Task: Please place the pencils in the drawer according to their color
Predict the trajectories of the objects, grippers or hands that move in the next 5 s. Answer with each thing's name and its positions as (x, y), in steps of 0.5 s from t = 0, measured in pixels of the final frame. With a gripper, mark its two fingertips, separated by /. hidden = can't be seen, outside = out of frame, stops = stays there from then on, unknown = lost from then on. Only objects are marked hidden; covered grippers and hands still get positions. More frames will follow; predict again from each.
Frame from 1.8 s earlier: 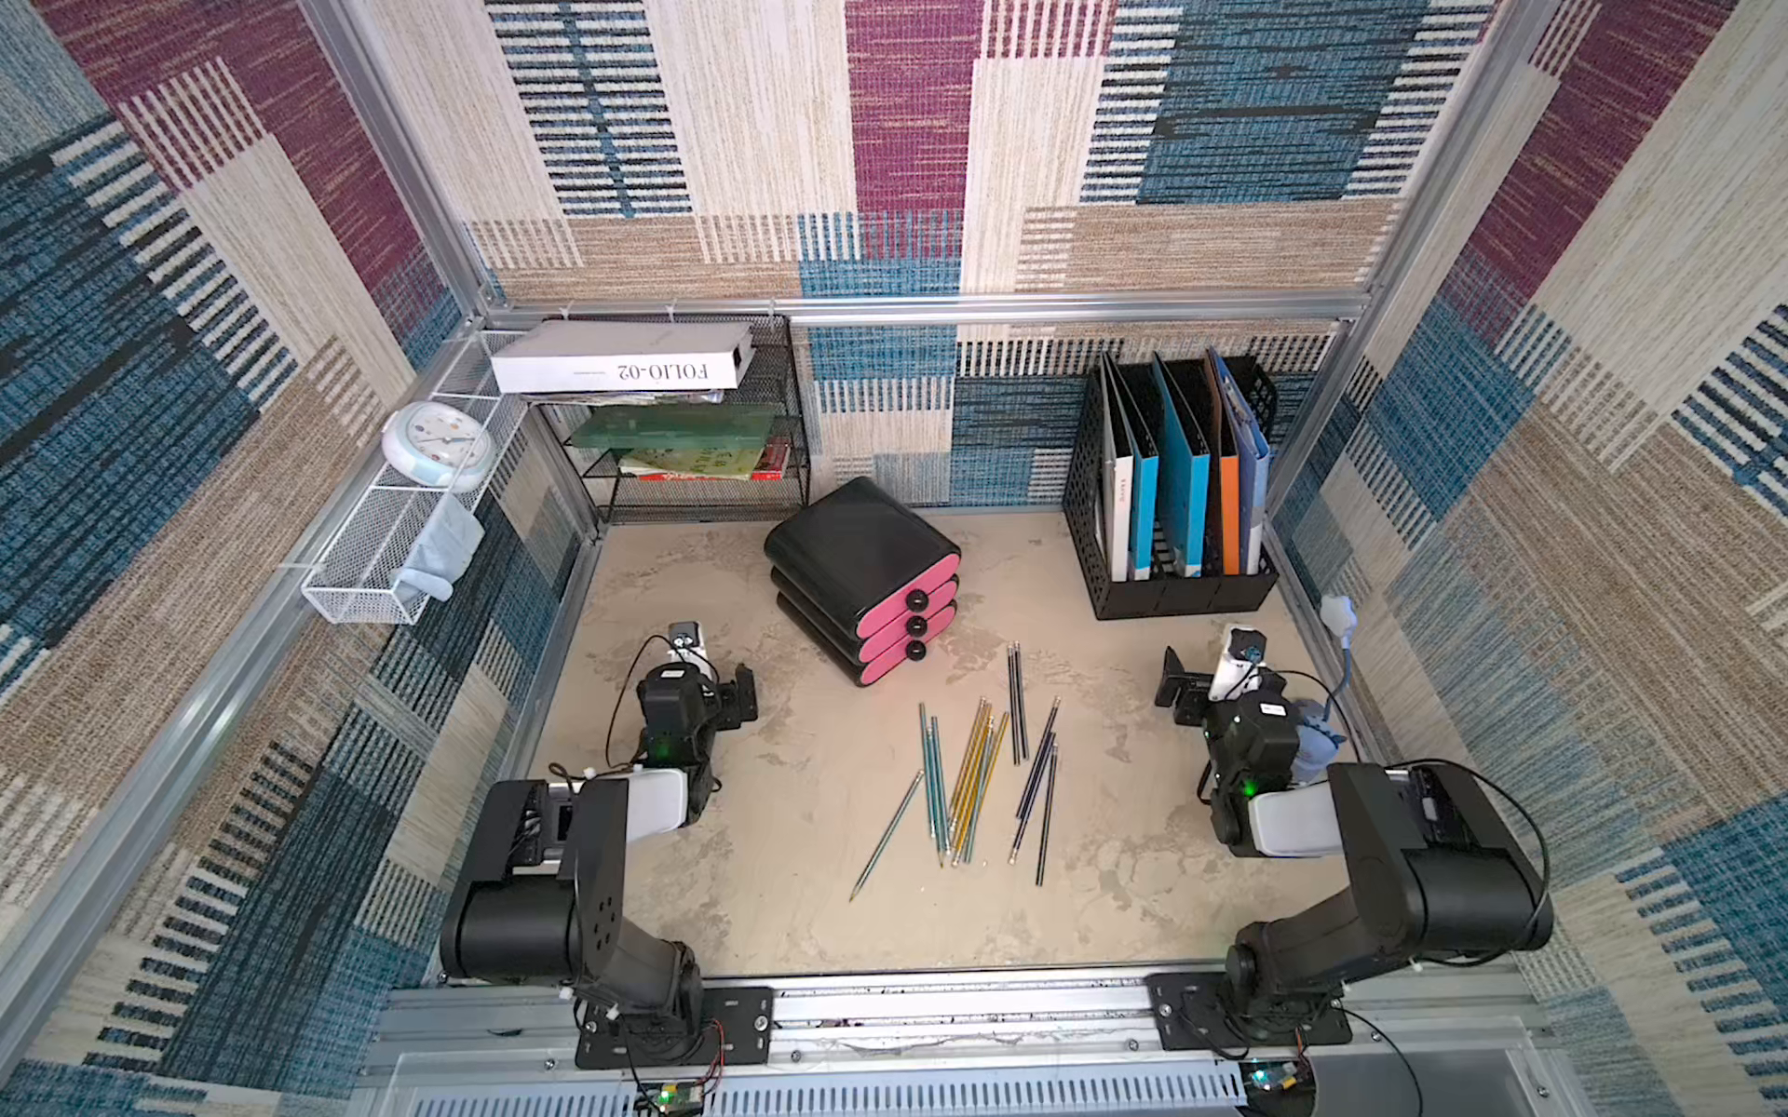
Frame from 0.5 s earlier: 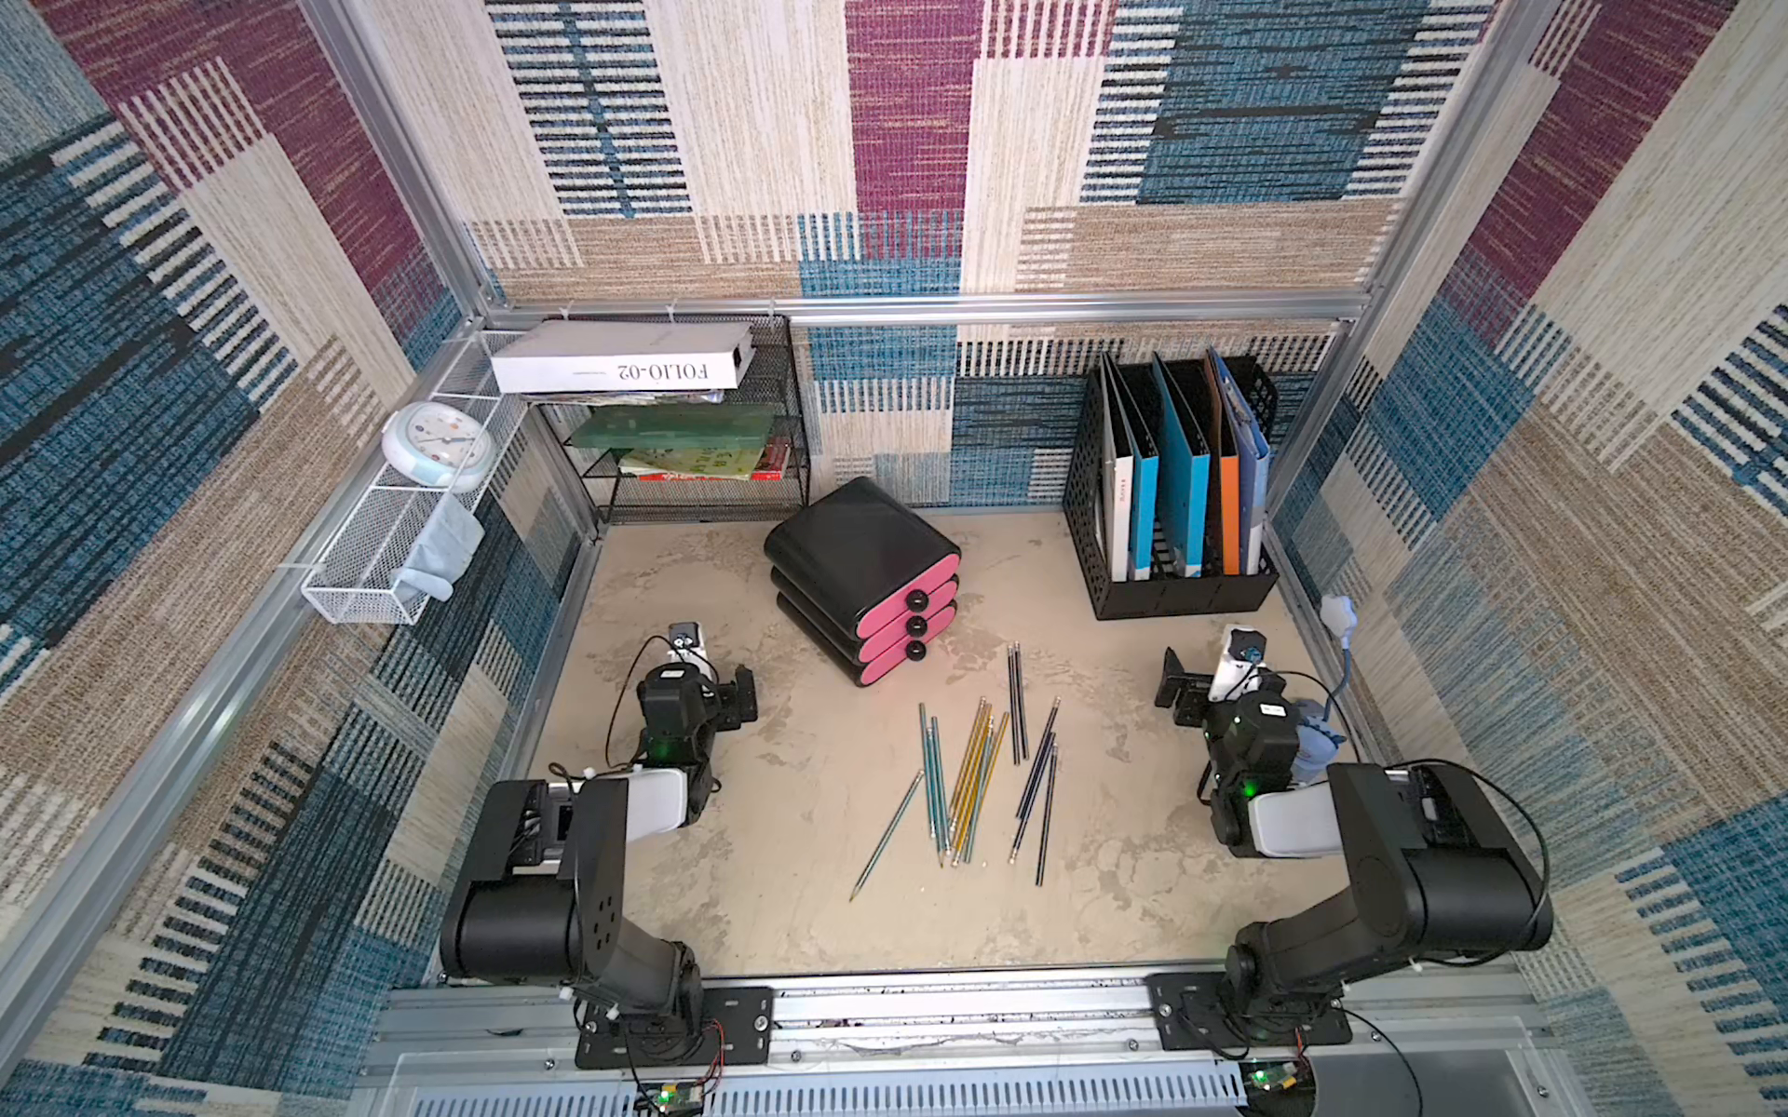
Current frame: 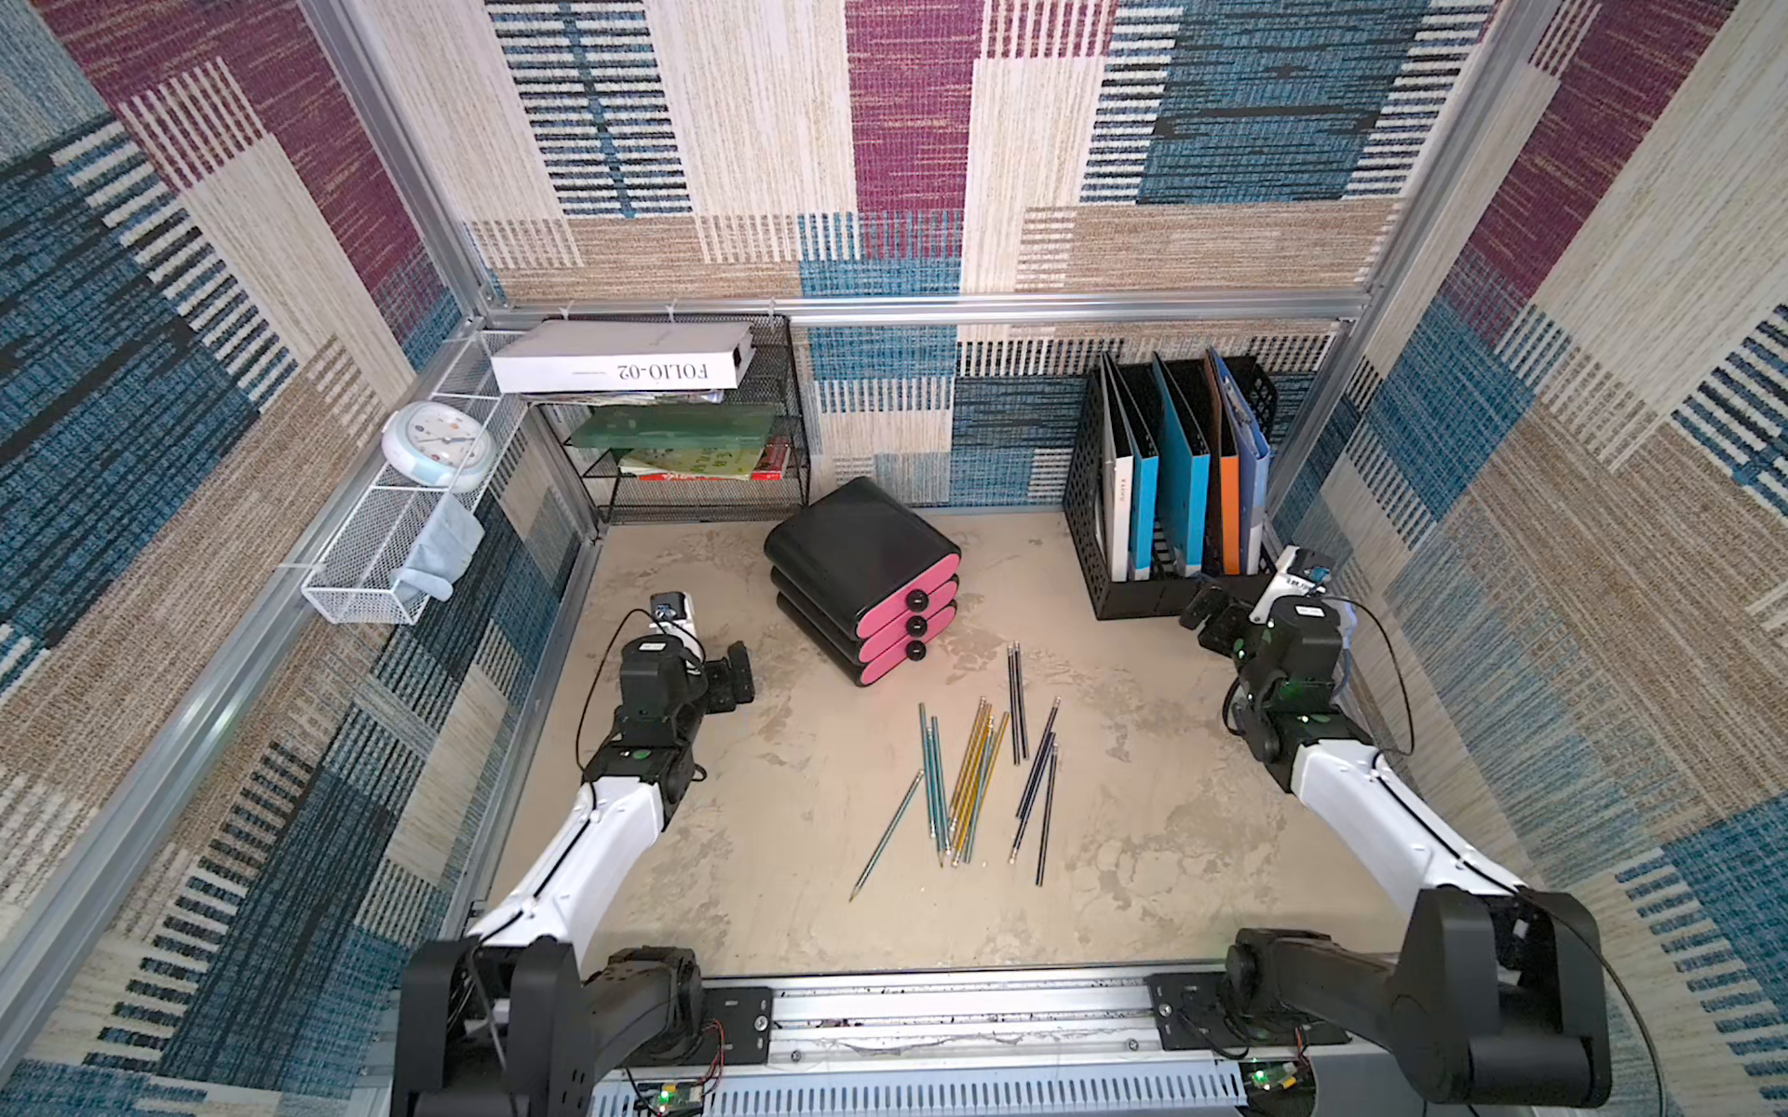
robot's left gripper: (670, 655)/(740, 647) (666, 696)/(734, 662) (683, 643)/(749, 605) (725, 589)/(792, 559) (745, 586)/(810, 557) (755, 592)/(817, 564) stops
robot's right gripper: (1202, 578)/(1269, 607) (1149, 639)/(1196, 673) (1052, 645)/(1089, 683) (971, 605)/(997, 644) (938, 601)/(954, 635) (923, 599)/(936, 628) (917, 592)/(927, 616) (915, 589)/(923, 609) (915, 590)/(920, 604) (921, 598)/(926, 611) (942, 616)/(947, 628)

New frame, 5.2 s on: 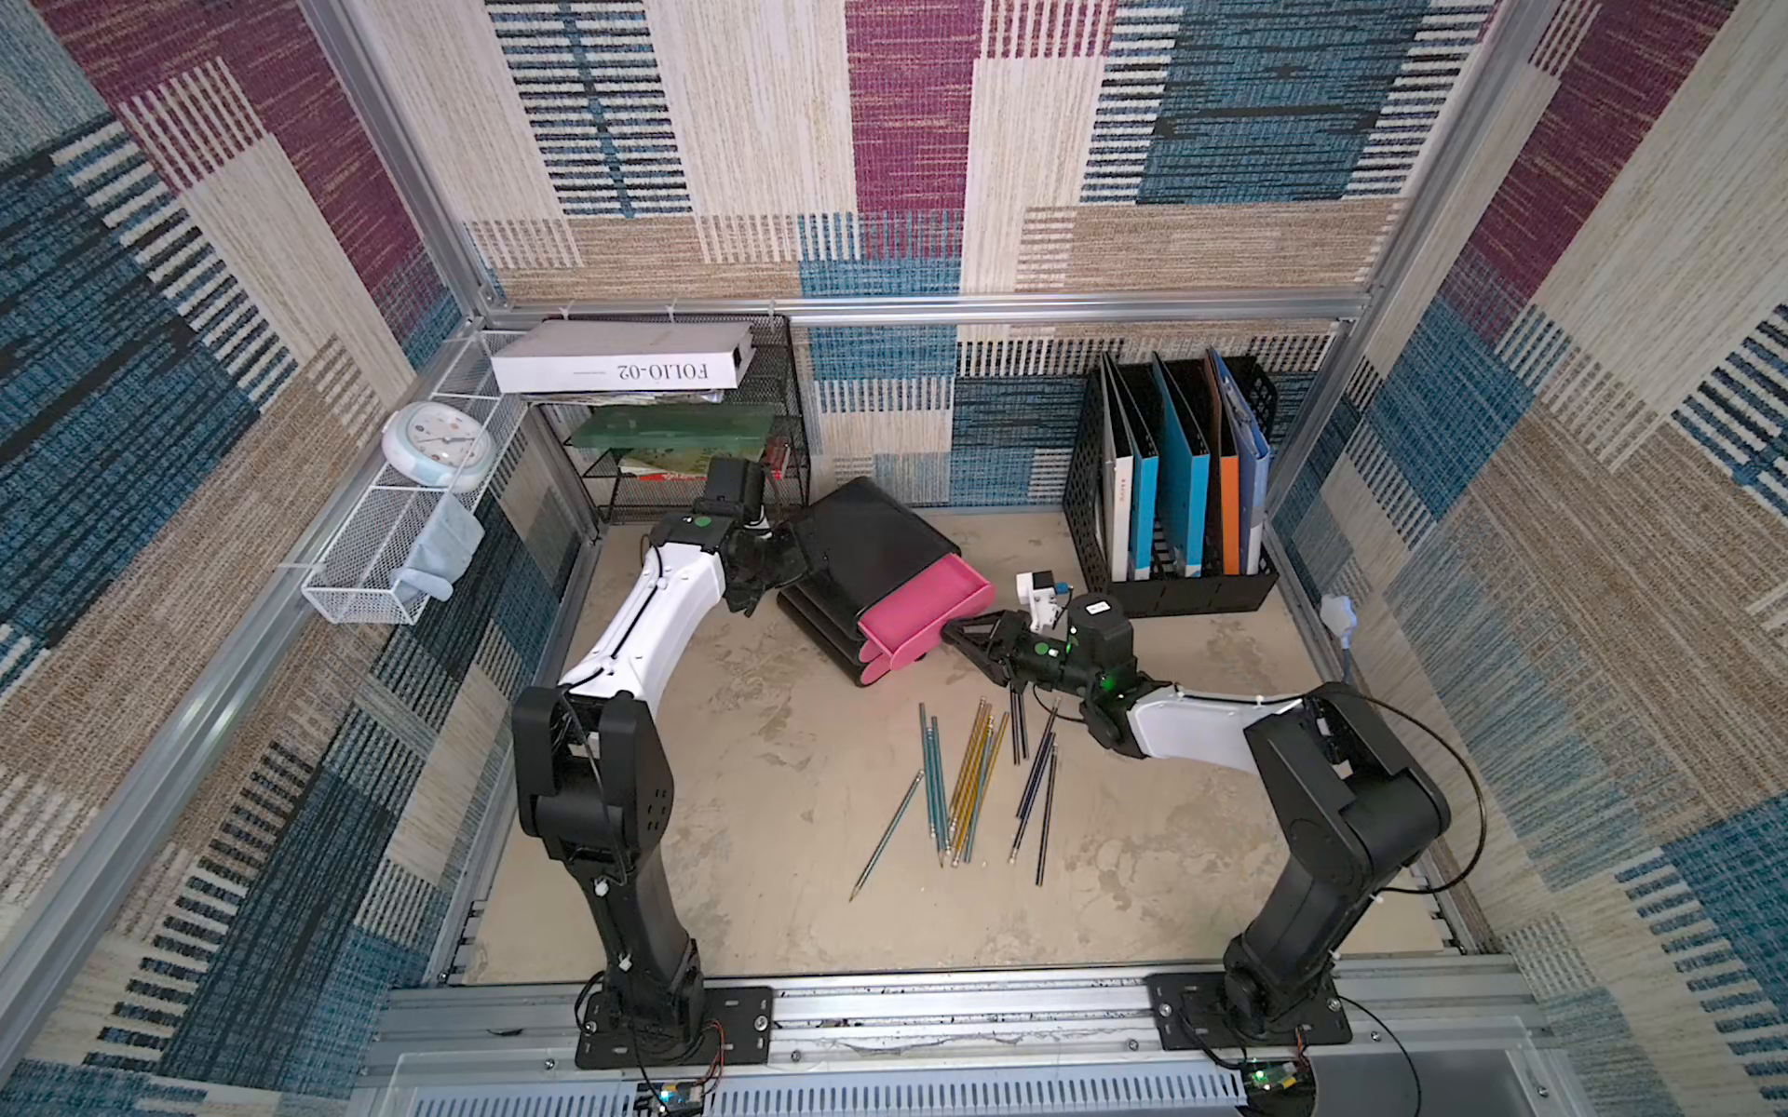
pink drawer: (905, 592) (919, 606) (928, 615) (937, 626) stops
robot's left gripper: (766, 592)/(825, 563) (769, 592)/(827, 562) (767, 595)/(826, 564) (758, 601)/(818, 571) (753, 609)/(815, 579) (747, 645)/(811, 613) (776, 704)/(844, 679) (817, 763)/(891, 750) (854, 751)/(931, 745) (850, 759)/(926, 758) (856, 772)/(925, 764)
robot's right gripper: (951, 623)/(957, 636) (968, 633)/(974, 645) (967, 634)/(983, 663) (976, 642)/(1001, 674) (979, 649)/(1008, 681) (997, 659)/(1031, 692) (1022, 677)/(1061, 710) (1036, 692)/(1078, 725) (1053, 703)/(1097, 739) stops

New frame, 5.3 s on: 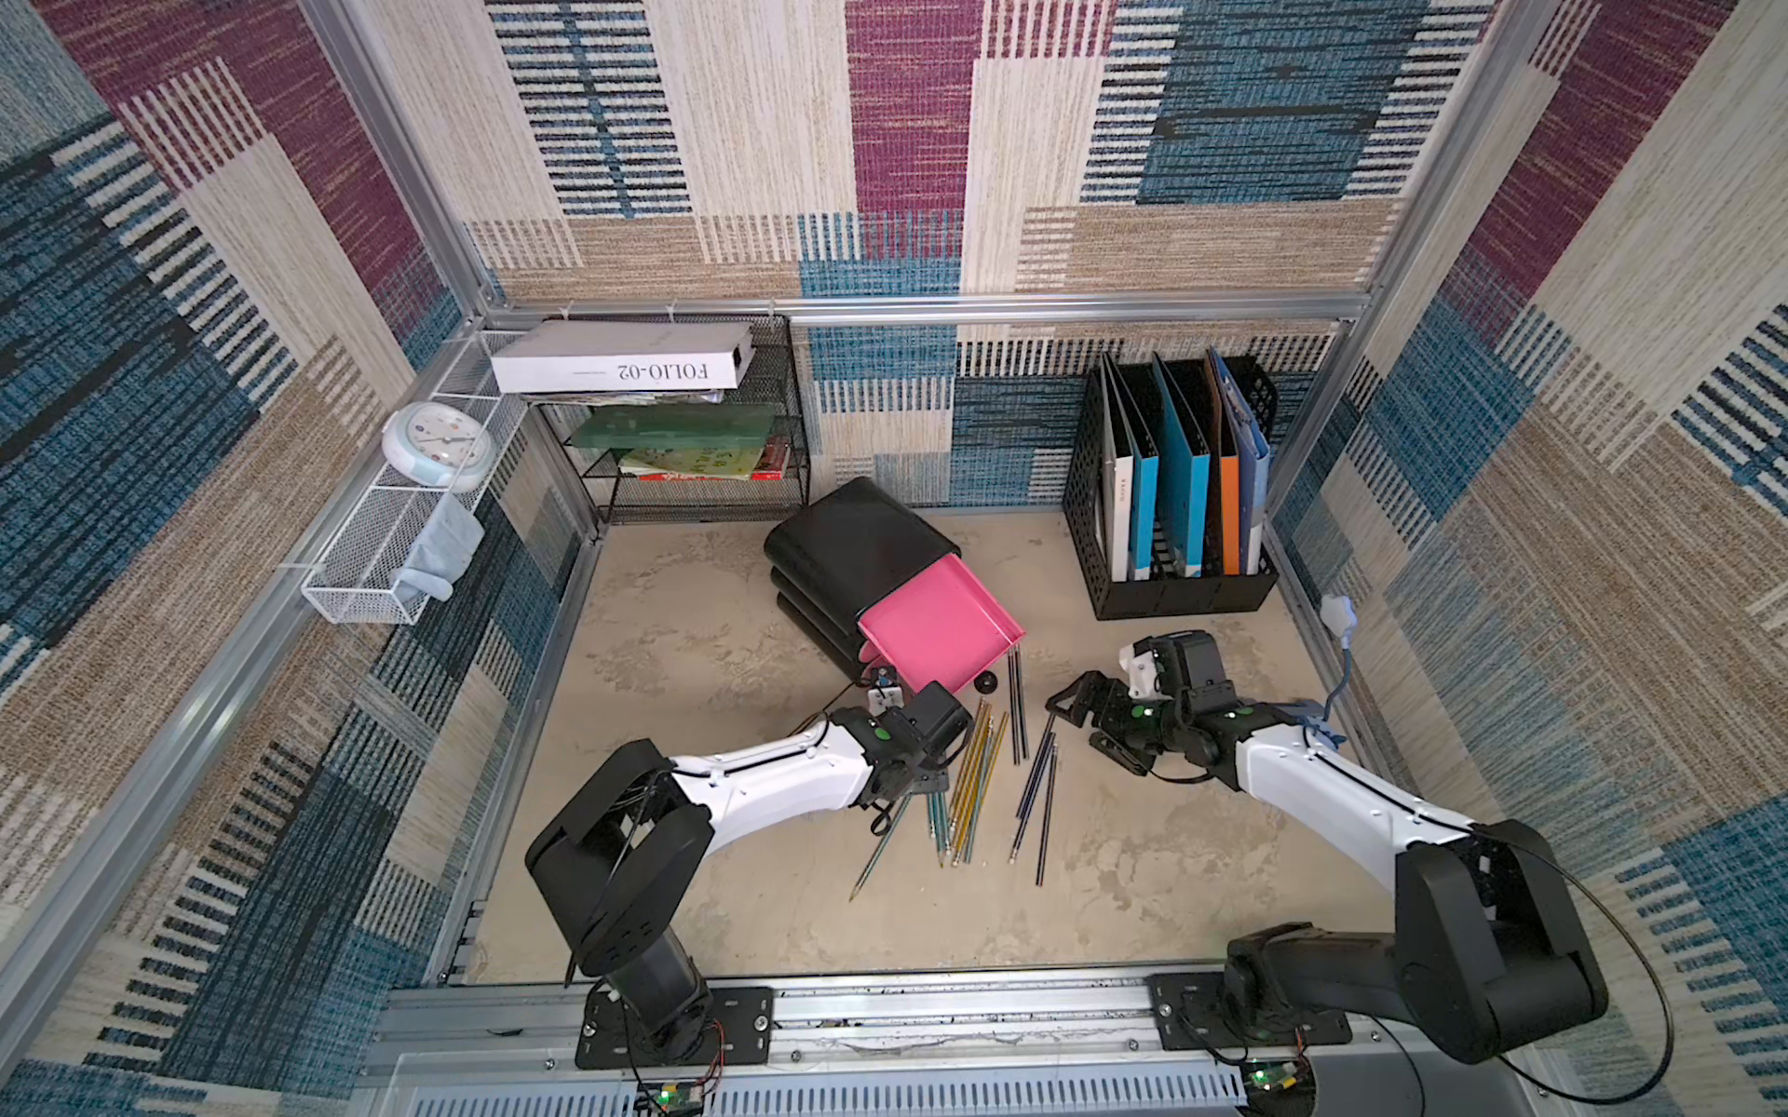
teal pencil: (886, 838) (886, 838) (886, 838) (886, 838) (886, 839) (883, 833) (871, 793) (859, 752) (849, 719) stops
robot's left gripper: (865, 769)/(926, 763) (887, 758)/(935, 758) (881, 769)/(924, 770) (889, 772)/(929, 774) (882, 772)/(925, 771) (901, 764)/(941, 766) (919, 767)/(947, 770) (918, 767)/(933, 768) (910, 757)/(937, 759) stops

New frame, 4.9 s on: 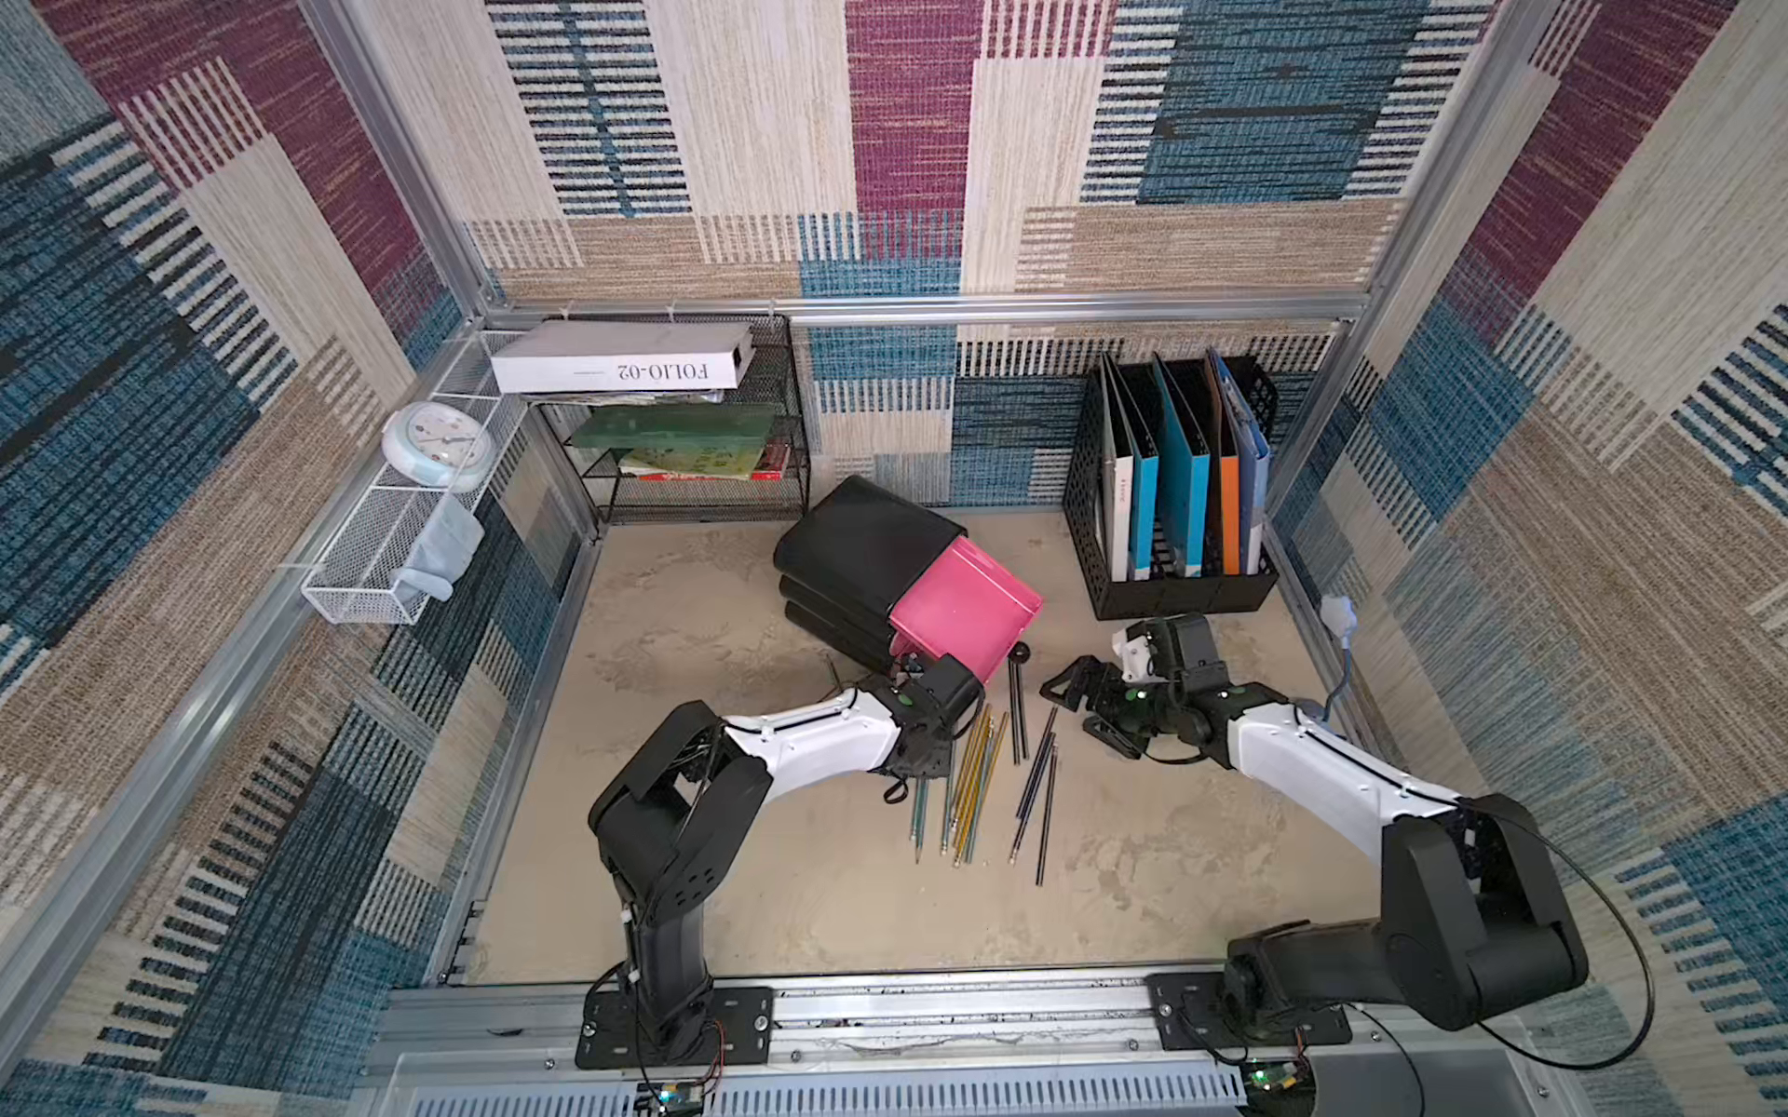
teal pencil: (916, 768) (908, 771) (907, 771) (905, 771) (920, 743) (936, 715) (969, 651) (969, 623) stops
robot's left gripper: (902, 756)/(923, 757) (902, 760)/(918, 761) (906, 761)/(908, 761) (904, 763)/(908, 763) (895, 773)/(898, 773) (941, 685)/(945, 685) (974, 610)/(977, 610) (972, 588)/(975, 588) (969, 594)/(972, 594) (955, 599)/(992, 596) (932, 582)/(975, 579)
robot's right gripper: (1043, 688)/(1084, 724) (1042, 691)/(1083, 726) (1042, 689)/(1083, 725) (1042, 685)/(1082, 720) (1040, 673)/(1078, 709) (1039, 661)/(1074, 697) (1038, 655)/(1072, 692) stops

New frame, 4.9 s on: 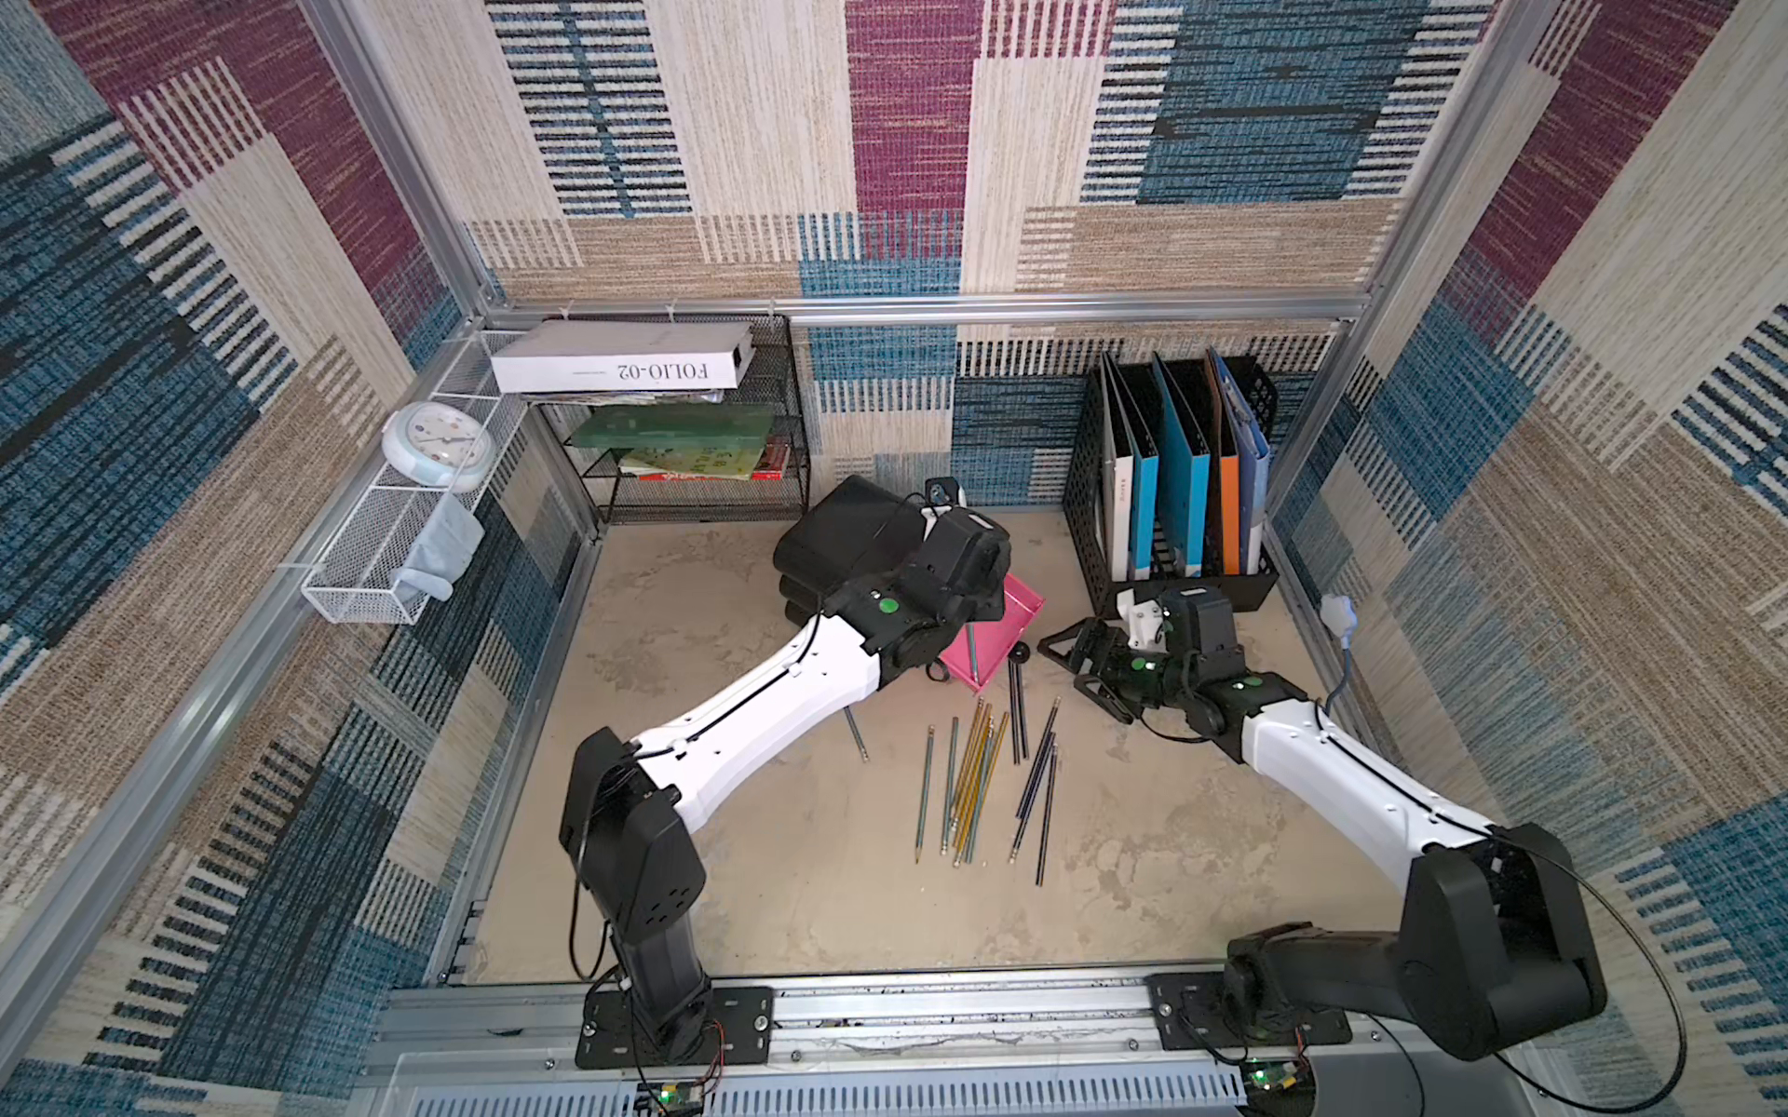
robot's left gripper: (949, 572)/(992, 569) (835, 684)/(882, 678) (810, 738)/(854, 726) (826, 745)/(865, 731) (832, 746)/(869, 733) (835, 752)/(860, 743) (837, 753)/(842, 751) (831, 767)/(834, 766) (816, 761)/(819, 760) (841, 701)/(844, 700) (922, 634)/(926, 634)

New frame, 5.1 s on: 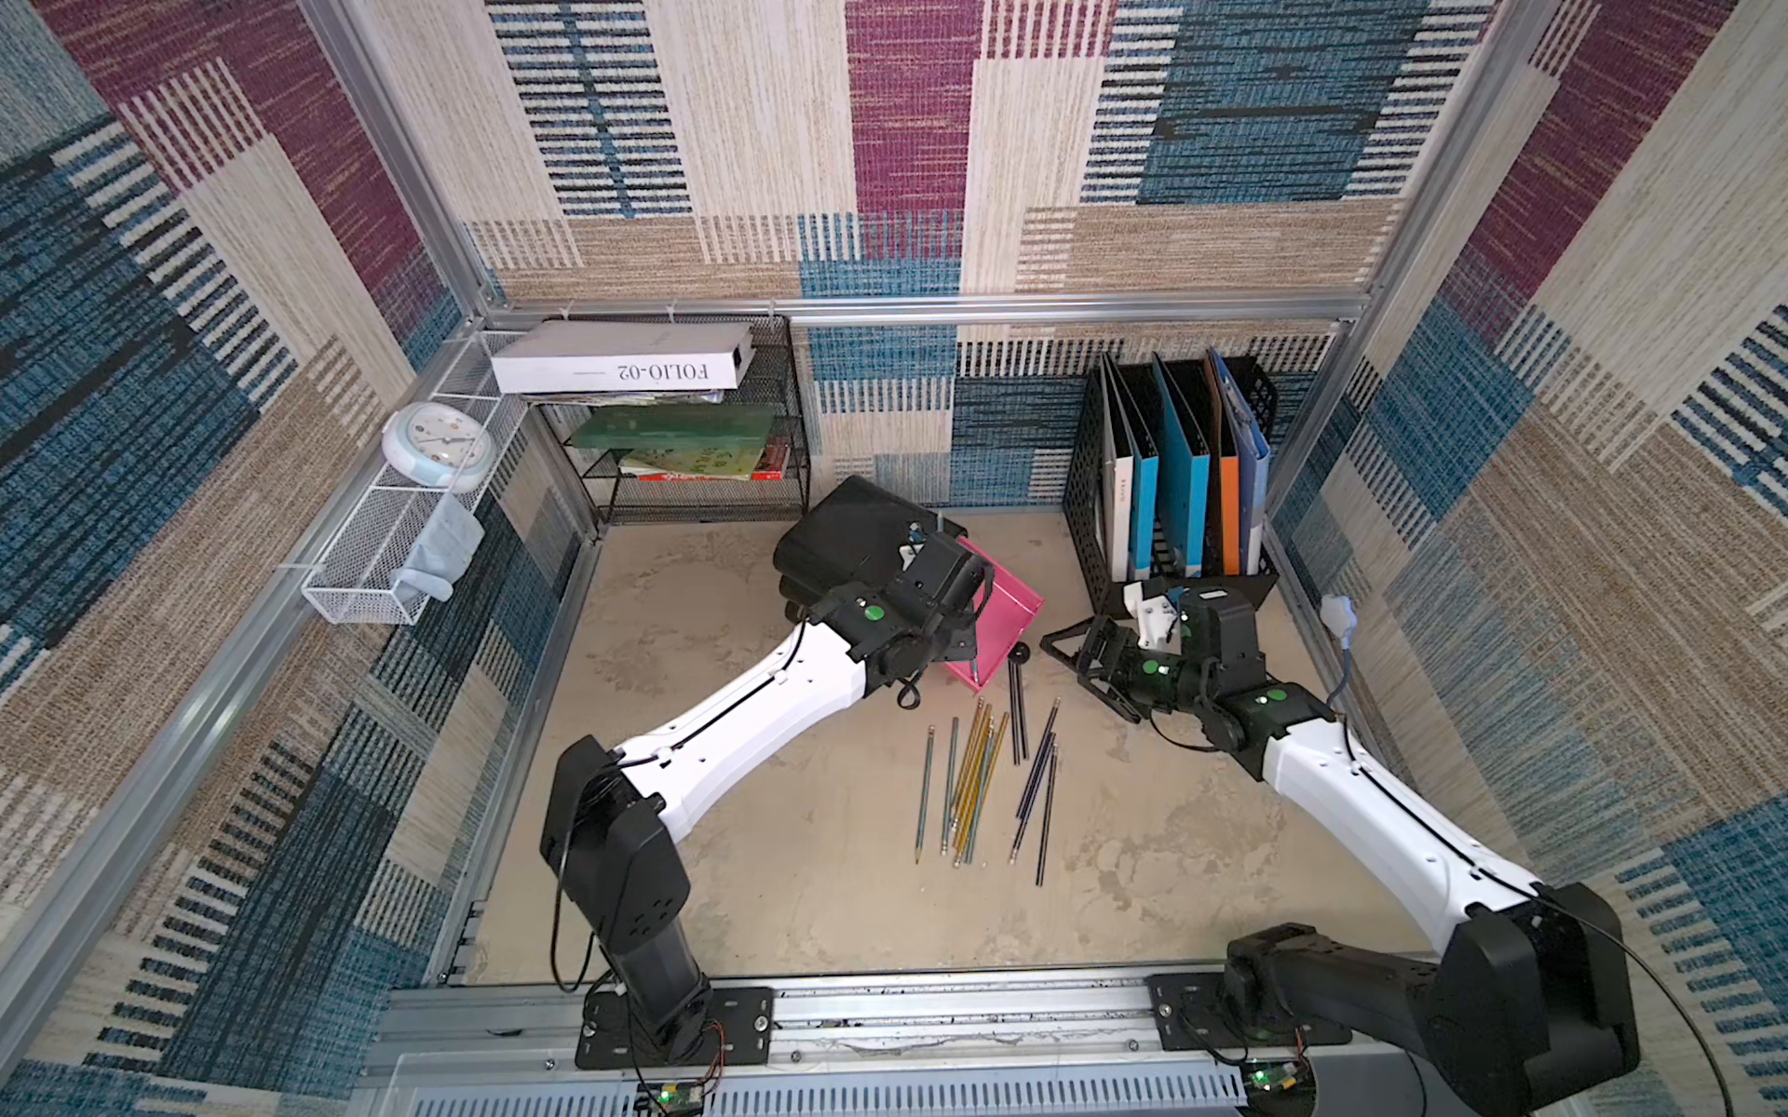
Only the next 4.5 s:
robot's left gripper: (940, 624)/(944, 624) (978, 614)/(981, 614) (974, 636)/(977, 636) (970, 648)/(985, 648) (970, 636)/(1002, 636) (943, 636)/(983, 635) (861, 688)/(901, 685) stops
robot's right gripper: (1043, 640)/(1078, 675) (1041, 627)/(1076, 663) (1041, 628)/(1078, 662) (1043, 626)/(1080, 660) (1047, 621)/(1084, 655) (1061, 615)/(1099, 651) (1009, 583)/(1046, 622) (971, 554)/(1013, 593) (938, 555)/(982, 592) (940, 544)/(983, 583)

